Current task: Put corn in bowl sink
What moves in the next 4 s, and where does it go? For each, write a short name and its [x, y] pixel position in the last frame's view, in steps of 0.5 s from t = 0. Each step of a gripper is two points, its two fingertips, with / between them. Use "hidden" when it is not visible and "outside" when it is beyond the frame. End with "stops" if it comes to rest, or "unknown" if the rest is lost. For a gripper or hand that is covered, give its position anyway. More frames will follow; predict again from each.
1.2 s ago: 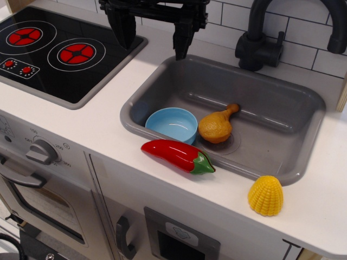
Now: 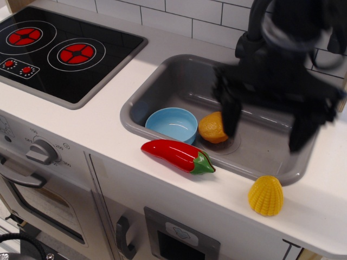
yellow toy corn: [266, 196] [266, 196] [265, 196] [252, 160] [238, 125] [225, 89] [193, 77] [172, 88] [165, 104]
black robot gripper: [229, 136]/[294, 152] [233, 164]/[291, 180] [230, 186]/[286, 198] [222, 156]/[272, 164] [213, 126]/[258, 129] [204, 96]/[244, 95] [174, 85]/[210, 83] [155, 94]/[188, 93] [150, 108]/[181, 109]

